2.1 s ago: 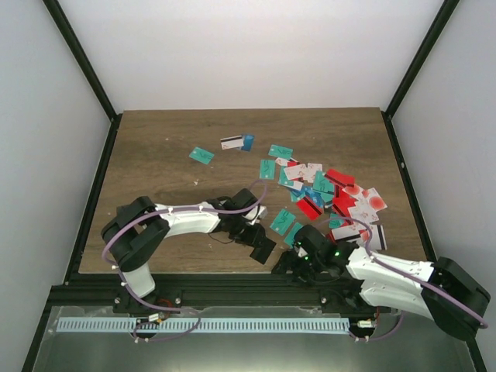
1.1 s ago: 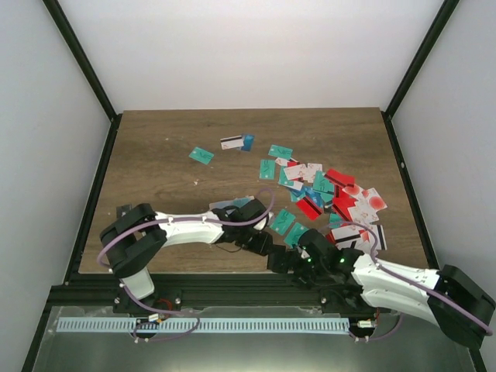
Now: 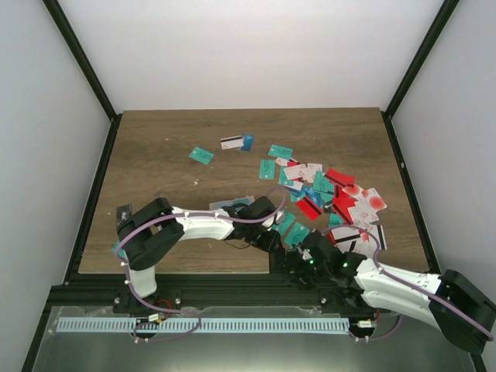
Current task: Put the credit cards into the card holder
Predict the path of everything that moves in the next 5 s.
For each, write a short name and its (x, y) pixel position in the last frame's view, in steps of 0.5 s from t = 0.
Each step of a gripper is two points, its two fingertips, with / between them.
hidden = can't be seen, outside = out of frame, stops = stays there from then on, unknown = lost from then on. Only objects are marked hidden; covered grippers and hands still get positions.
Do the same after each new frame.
black credit card: (277, 260) (273, 262) (272, 262) (274, 257) (266, 229) (251, 218) (241, 213) (236, 213) (234, 212) (231, 211) (229, 211)
robot's left gripper: (274, 246)/(281, 249) (275, 250)/(282, 252) (275, 250)/(282, 253) (266, 244)/(275, 247) (231, 207)/(243, 207) (198, 217)/(210, 215) (197, 219)/(213, 217) (203, 213)/(216, 213) (205, 214)/(212, 214) (207, 216)/(211, 216) (208, 219)/(211, 219)
robot's right gripper: (274, 270)/(285, 280) (273, 269)/(281, 277) (275, 272)/(278, 274) (278, 266)/(278, 266) (269, 236)/(269, 236) (244, 216)/(244, 216) (243, 218)/(243, 218) (242, 219)/(242, 219) (241, 218)/(241, 218) (238, 218)/(238, 218) (236, 218)/(236, 218)

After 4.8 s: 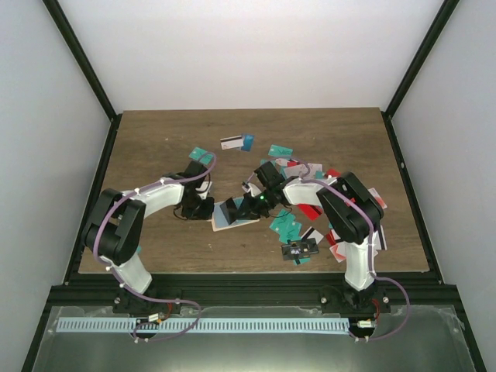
black credit card: (229, 211) (228, 213) (229, 215) (229, 216) (228, 217) (226, 218) (225, 218) (224, 218) (224, 219) (225, 219) (224, 230)
beige card holder: (235, 212) (235, 213) (237, 214) (237, 215) (237, 215) (236, 216) (236, 216) (235, 217) (235, 217) (235, 218) (235, 231)
robot's left gripper: (208, 217)/(211, 217) (209, 221)/(212, 221) (209, 221)/(212, 221) (208, 221)/(211, 221) (208, 221)/(211, 221) (209, 222)/(211, 222) (209, 222)/(211, 222) (208, 221)/(211, 221) (208, 220)/(211, 220) (210, 219)/(212, 219) (212, 229)/(215, 229)
robot's right gripper: (236, 217)/(236, 217) (233, 220)/(233, 220) (230, 221)/(239, 223) (233, 217)/(243, 217) (233, 212)/(239, 212) (229, 213)/(235, 214) (225, 215)/(231, 216) (227, 198)/(234, 198) (251, 202)/(263, 203) (251, 223)/(261, 225) (251, 241)/(261, 244)

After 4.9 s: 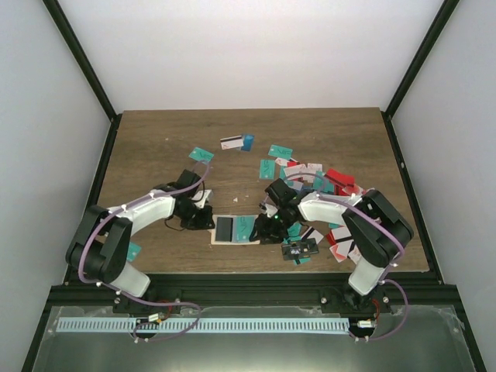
robot's left gripper: (212, 227)/(214, 227) (210, 228)/(216, 227) (220, 211)/(226, 211) (236, 230)/(238, 230) (237, 237)/(238, 237) (238, 238)/(239, 238) (238, 238)/(239, 239) (234, 238)/(235, 238) (230, 237)/(231, 237) (234, 238)/(234, 238) (238, 239)/(239, 239)
robot's right gripper: (250, 240)/(260, 242) (254, 240)/(265, 243) (255, 228)/(267, 232) (254, 229)/(265, 233) (251, 231)/(262, 236) (249, 230)/(258, 234) (238, 231)/(245, 235) (237, 225)/(246, 228) (253, 237)/(266, 241) (245, 235)/(256, 239) (243, 232)/(253, 237)

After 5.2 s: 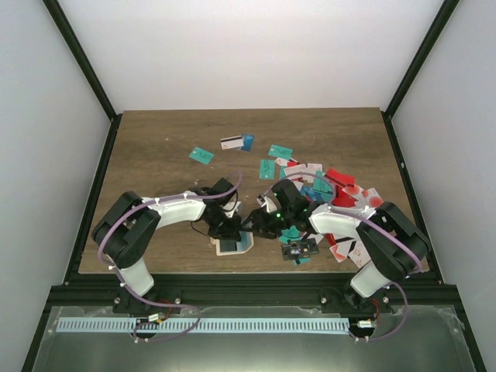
beige card holder: (233, 239) (235, 239) (230, 239) (228, 239) (228, 239) (228, 240) (229, 241) (235, 246) (238, 248) (243, 248) (243, 248)
robot's left gripper: (239, 240)/(240, 240) (242, 237)/(243, 237) (225, 230)/(229, 229) (205, 235)/(212, 233) (203, 234)/(209, 233) (217, 221)/(225, 221) (218, 227)/(224, 227) (219, 247)/(224, 246) (219, 249)/(229, 247) (228, 249)/(233, 249) (228, 249)/(233, 249)
robot's right gripper: (240, 229)/(250, 233) (240, 229)/(250, 234) (228, 230)/(239, 234) (218, 236)/(229, 239) (220, 239)/(228, 241) (220, 240)/(228, 241) (222, 241)/(229, 242) (230, 245)/(237, 245) (233, 247)/(240, 247) (232, 246)/(238, 245) (242, 250)/(248, 247)

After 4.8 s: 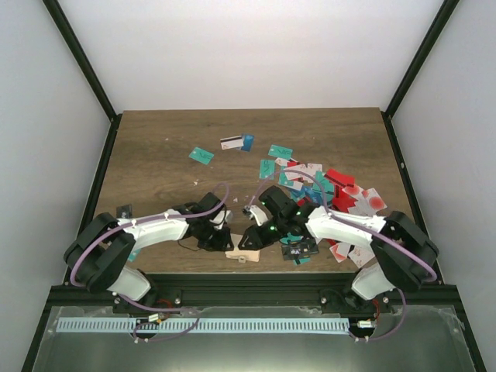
beige card holder: (243, 248) (243, 248) (243, 248) (243, 248) (248, 250) (252, 252) (255, 253) (256, 252) (240, 241) (233, 238) (234, 239)
robot's left gripper: (228, 249)/(233, 249) (228, 249)/(234, 250) (229, 249)/(234, 250) (229, 250)/(234, 250) (234, 256)/(239, 256) (238, 262)/(244, 262) (242, 261)/(247, 261) (242, 260)/(247, 260) (225, 248)/(230, 247) (217, 242)/(229, 239) (218, 236)/(229, 235)
robot's right gripper: (239, 247)/(245, 245) (243, 262)/(248, 259) (242, 259)/(247, 256) (241, 258)/(242, 257) (246, 256)/(246, 256) (256, 252)/(256, 252) (256, 252)/(256, 251) (255, 253)/(255, 253) (236, 237)/(236, 237) (240, 238)/(240, 238) (240, 240)/(240, 240)

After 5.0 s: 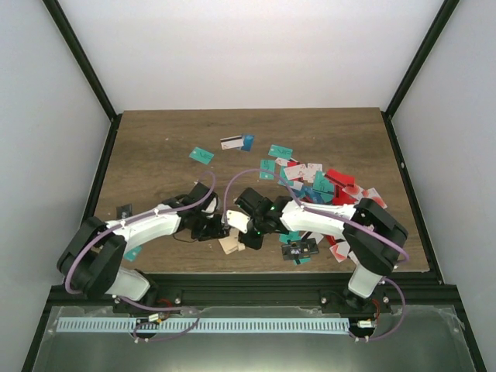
robot's right gripper: (240, 240)/(240, 240) (238, 239)/(238, 239) (235, 235)/(235, 235) (233, 235)/(234, 235) (229, 233)/(229, 232) (237, 234)/(237, 234) (239, 233)/(239, 233) (235, 232)/(235, 232) stops

